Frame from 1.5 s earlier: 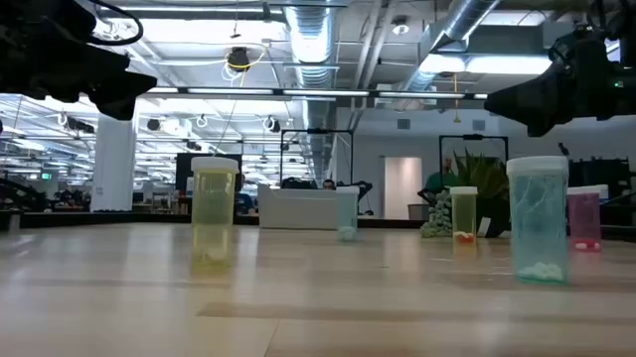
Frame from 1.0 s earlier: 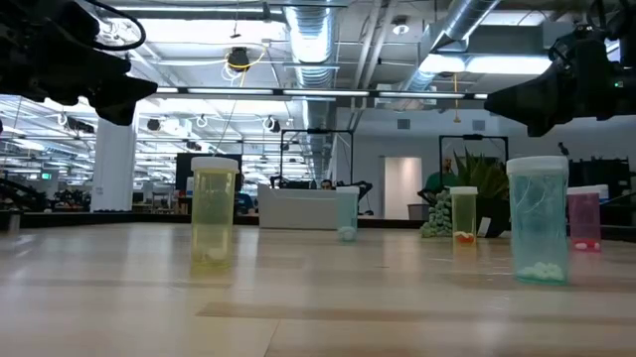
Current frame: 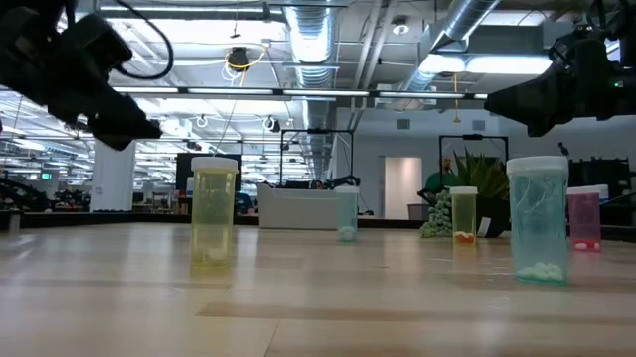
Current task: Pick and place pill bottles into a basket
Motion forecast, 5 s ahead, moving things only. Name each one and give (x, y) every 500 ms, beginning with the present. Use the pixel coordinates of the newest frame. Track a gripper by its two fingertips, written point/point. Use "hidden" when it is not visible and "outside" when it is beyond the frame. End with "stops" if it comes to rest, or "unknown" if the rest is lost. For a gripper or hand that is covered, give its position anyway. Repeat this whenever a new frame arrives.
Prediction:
yellow pill bottle with white cap: (214, 211) (214, 211) (214, 211) (218, 212) (223, 213) (226, 213) (229, 212) (263, 198) (299, 178) (303, 162) (298, 164)
robot's left gripper: (161, 128)/(140, 111) (186, 141)/(151, 127) (207, 195)/(167, 192) (211, 170)/(164, 162) (216, 166)/(173, 159) (259, 188)/(221, 195) (264, 182)/(230, 187) (271, 182)/(258, 186) (327, 126)/(328, 135) (326, 131)/(330, 137) (298, 156)/(304, 157)

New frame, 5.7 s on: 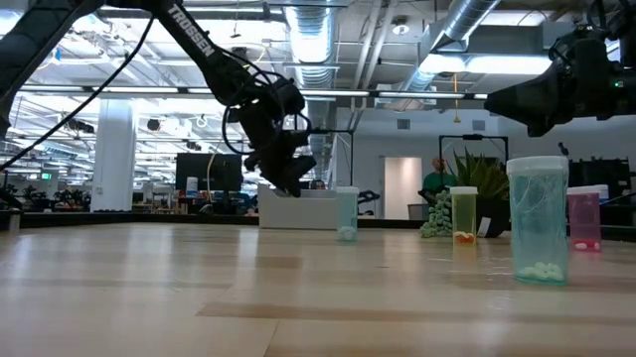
robot's left gripper: (293, 193)/(299, 195) (297, 195)/(303, 196) (297, 196)/(303, 197) (297, 196)/(303, 197) (297, 196)/(303, 197) (295, 194)/(305, 197) (296, 152)/(304, 152) (243, 88)/(242, 81) (102, 52)/(85, 26) outside outside

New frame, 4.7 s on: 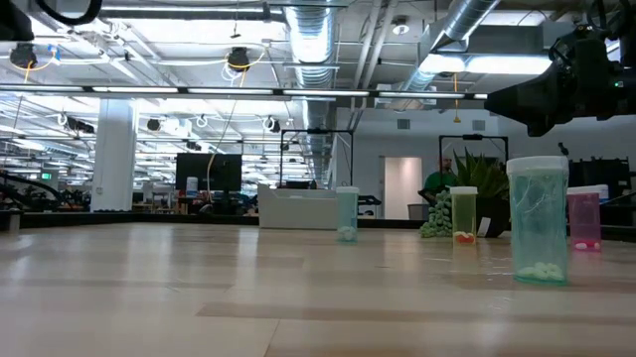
yellow pill bottle with white cap: hidden hidden hidden hidden (5, 196) (218, 122) hidden hidden (308, 165) (294, 167) (288, 186)
robot's left gripper: outside outside outside outside (13, 193)/outside (220, 121)/(228, 127) (254, 126)/(263, 133) (323, 129)/(331, 131) (314, 159)/(321, 157) (295, 168)/(301, 167) (280, 178)/(285, 177)

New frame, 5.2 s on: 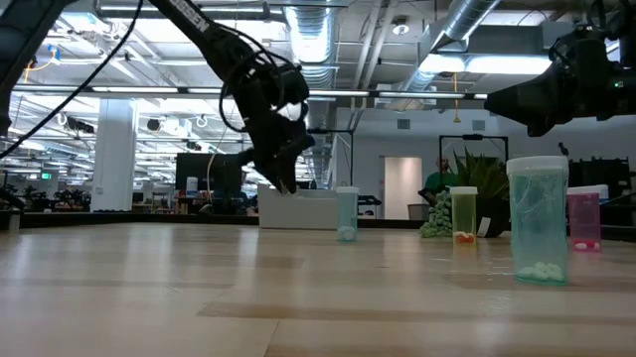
robot's left gripper: (288, 191)/(294, 191) (288, 201)/(294, 201) (286, 196)/(293, 197) (283, 200)/(290, 202) (283, 200)/(290, 202) (285, 200)/(292, 201) (282, 199)/(293, 201) (300, 145)/(311, 144) (342, 95)/(340, 85) (339, 177)/(333, 180) (349, 175)/(347, 180)

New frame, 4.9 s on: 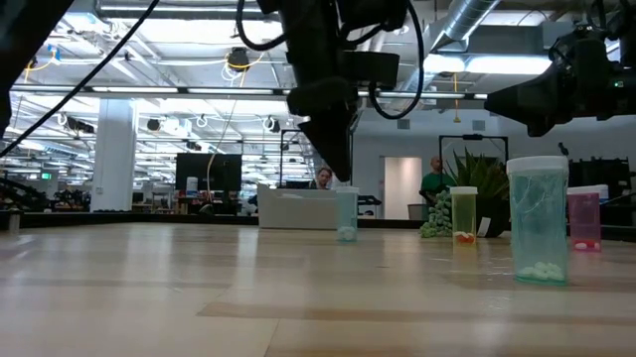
light blue pill bottle with white cap: (347, 213) (347, 213) (350, 213) (354, 212) (356, 199) (351, 138) (338, 143) (326, 178) (320, 183) (316, 190) hidden
robot's left gripper: (347, 174)/(344, 180) (346, 190)/(344, 193) (349, 210)/(348, 214) (365, 207)/(366, 208) (366, 197)/(368, 199) (371, 132)/(375, 131) (336, 146)/(340, 144) (329, 176)/(333, 174) (324, 177)/(327, 176) (318, 189)/(322, 189) (314, 195)/(318, 196)

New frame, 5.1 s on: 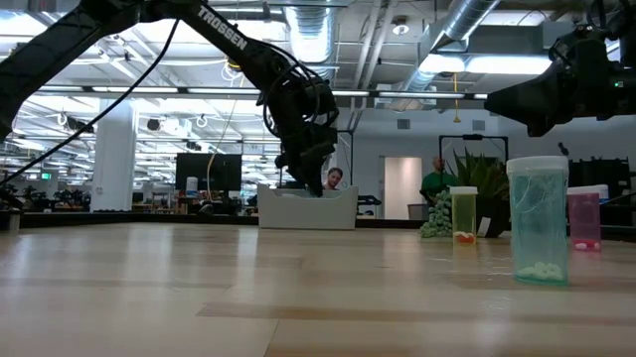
robot's left gripper: (316, 194)/(319, 195) (319, 210)/(323, 210) (318, 206)/(322, 207) (315, 207)/(321, 208) (315, 206)/(323, 208) (331, 182)/(339, 183) (351, 130)/(356, 128) (382, 21)/(382, 7) outside outside outside

